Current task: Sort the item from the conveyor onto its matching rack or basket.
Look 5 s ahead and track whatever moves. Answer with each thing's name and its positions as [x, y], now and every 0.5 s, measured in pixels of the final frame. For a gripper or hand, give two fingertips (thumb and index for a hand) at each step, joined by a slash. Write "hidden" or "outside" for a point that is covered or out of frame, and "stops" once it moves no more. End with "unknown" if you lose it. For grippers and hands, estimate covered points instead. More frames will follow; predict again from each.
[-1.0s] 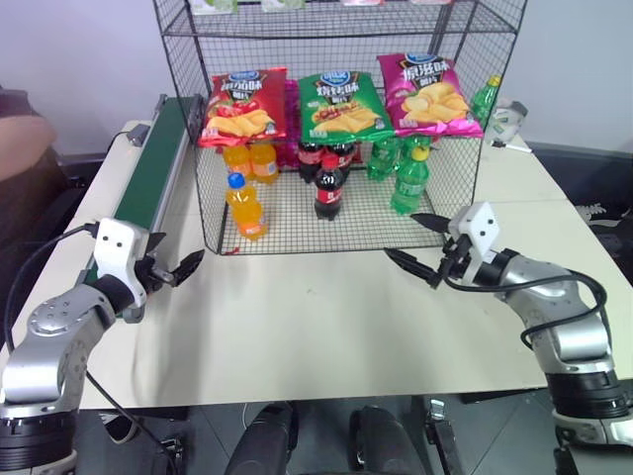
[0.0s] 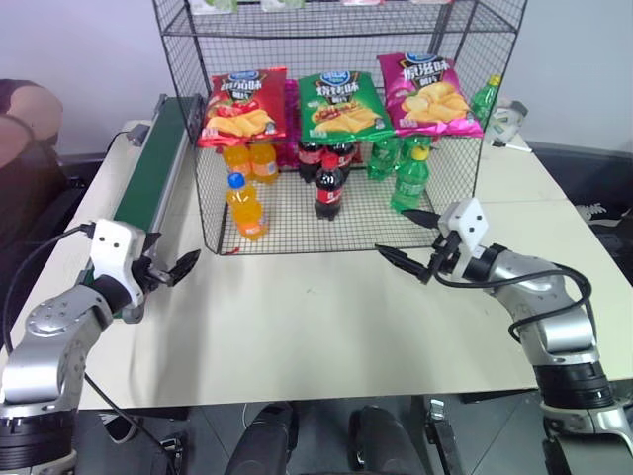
orange soda bottle with blue cap: [245, 208] [245, 208] [232, 217] [118, 127] [149, 89] [156, 101] [149, 118] [144, 133] [136, 149] [128, 166] [116, 190]
left gripper: [161, 233]/[201, 249] [159, 232]/[198, 248] [158, 232]/[197, 247] [157, 232]/[197, 248] [122, 230]/[168, 240] [61, 221]/[117, 223] [67, 227]/[117, 226] [60, 229]/[112, 226] [57, 232]/[110, 228] [57, 237]/[110, 234] [64, 235]/[116, 233]
right gripper: [374, 244]/[401, 212] [371, 246]/[397, 213] [369, 243]/[395, 211] [368, 243]/[394, 211] [359, 244]/[384, 211] [336, 243]/[364, 210] [319, 244]/[351, 213] [310, 253]/[342, 223] [303, 254]/[336, 223] [299, 252]/[331, 220] [298, 253]/[331, 220]
human hand: outside [229, 182]/[254, 201] [206, 204]/[223, 201] [86, 91]/[108, 88] [126, 71]/[142, 63] [116, 72]/[136, 66] [34, 76]/[54, 65] [17, 70]/[28, 63] outside outside outside

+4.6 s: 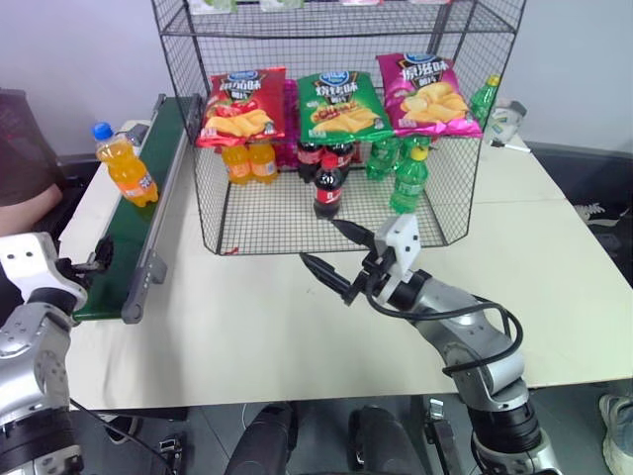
orange soda bottle with blue cap: [127, 168] [114, 195] [101, 222] [100, 230] [144, 160] [247, 201] stops
left gripper: [56, 239]/[108, 237] [66, 234]/[118, 232] [76, 228]/[129, 227] [75, 229]/[122, 228] [119, 161]/[171, 163] [228, 202]/[267, 202] [230, 199]/[269, 199] [221, 196]/[264, 195] [208, 197]/[250, 200] [182, 211]/[220, 229] [167, 229]/[206, 244]
right gripper: [299, 253]/[331, 221] [298, 252]/[331, 220] [298, 251]/[331, 220] [298, 252]/[329, 220] [302, 249]/[334, 218] [336, 230]/[372, 200] [339, 226]/[374, 196] [339, 226]/[374, 196] [340, 225]/[376, 195] [352, 226]/[387, 195] [366, 236]/[399, 204]

